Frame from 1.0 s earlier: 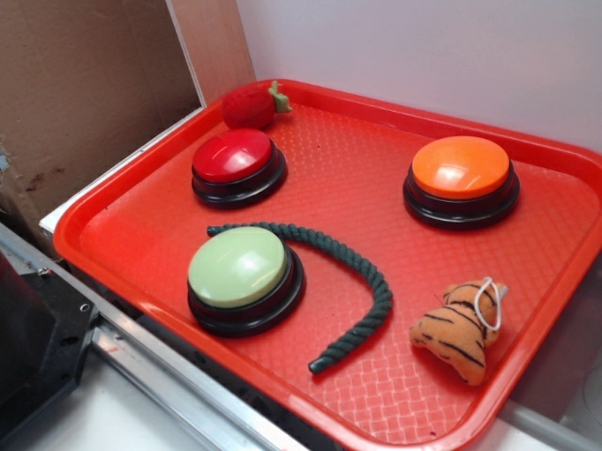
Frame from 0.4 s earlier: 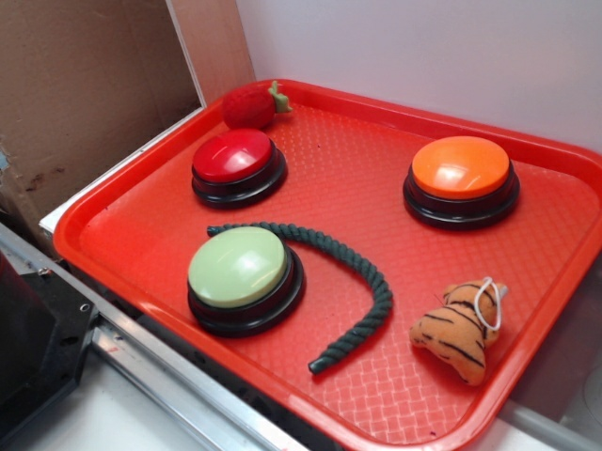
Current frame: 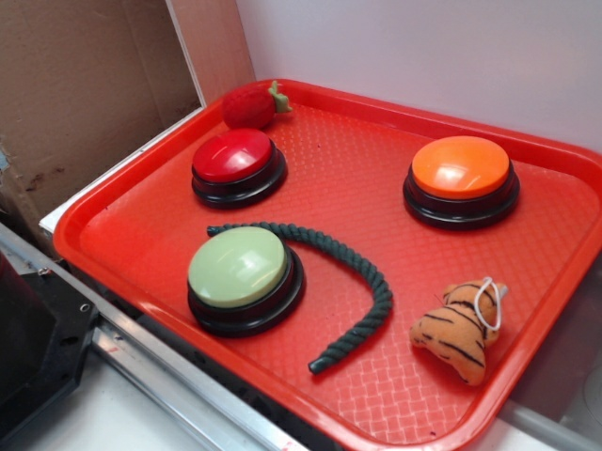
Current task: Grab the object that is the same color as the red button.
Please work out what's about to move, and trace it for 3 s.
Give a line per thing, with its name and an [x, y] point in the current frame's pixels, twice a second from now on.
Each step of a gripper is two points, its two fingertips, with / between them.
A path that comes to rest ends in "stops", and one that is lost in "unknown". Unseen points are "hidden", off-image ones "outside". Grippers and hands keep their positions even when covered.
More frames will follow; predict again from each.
red plush strawberry: [253, 106] [253, 106] [253, 106] [253, 106] [253, 106] [261, 112] [264, 120]
red button: [239, 169] [239, 169] [239, 169] [239, 169] [239, 169] [235, 172] [228, 178]
robot's right gripper: outside outside [188, 23]/[214, 39] [223, 68]/[233, 94] [219, 83]/[238, 103] [238, 109]/[257, 127] [251, 139]/[266, 154]

